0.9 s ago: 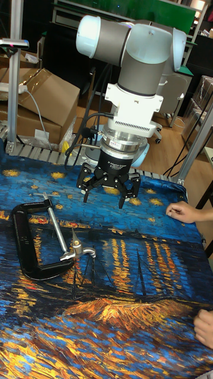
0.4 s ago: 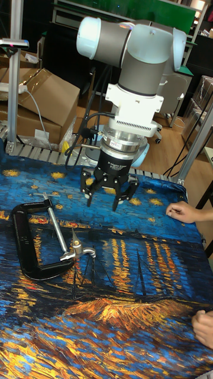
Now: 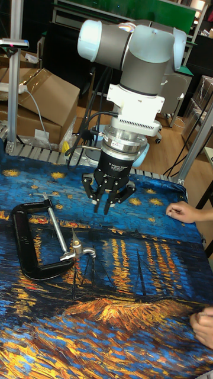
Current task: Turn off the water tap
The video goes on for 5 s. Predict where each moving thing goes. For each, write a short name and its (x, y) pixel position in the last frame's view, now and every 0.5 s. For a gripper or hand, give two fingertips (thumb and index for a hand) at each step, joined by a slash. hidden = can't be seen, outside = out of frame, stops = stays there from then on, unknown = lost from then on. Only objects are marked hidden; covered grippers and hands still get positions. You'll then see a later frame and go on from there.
black two-finger gripper: (96, 212)/(105, 214) (98, 214)/(103, 215) (98, 214)/(101, 214) (96, 212)/(99, 213) (98, 215)/(101, 216) (98, 217)/(101, 217) (89, 214)/(92, 214) (82, 215)/(84, 215) (72, 224)/(74, 224) (69, 233)/(72, 233) (68, 239)/(71, 239)
hand on the right: (204, 310)/(193, 317) (198, 310)/(192, 317) (196, 309)/(192, 317) (195, 309)/(193, 317) (198, 306)/(194, 314) (205, 289)/(200, 299) outside outside outside outside outside

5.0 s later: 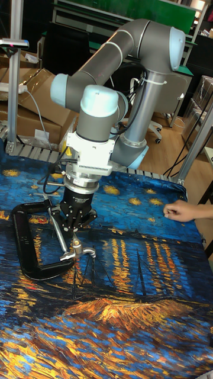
silver water tap: (78, 249) (81, 249) (82, 248) stops
black two-finger gripper: (68, 239)/(71, 239) (75, 236)/(78, 236) (83, 234)/(86, 234) (87, 233)/(90, 233) (89, 233)/(92, 233) (91, 234)/(94, 234) (93, 235)/(96, 236) (88, 231)/(91, 232) (81, 225)/(84, 226) (68, 214)/(71, 214) (64, 204)/(66, 205)
hand on the left: (165, 215)/(165, 213) (127, 246)/(113, 236) (104, 256)/(98, 244) (96, 258)/(96, 246) (97, 257)/(95, 246) (97, 256)/(95, 245) (96, 255)/(95, 245) (96, 255)/(95, 245) (97, 256)/(95, 246) (97, 256)/(96, 246) (106, 258)/(99, 250)

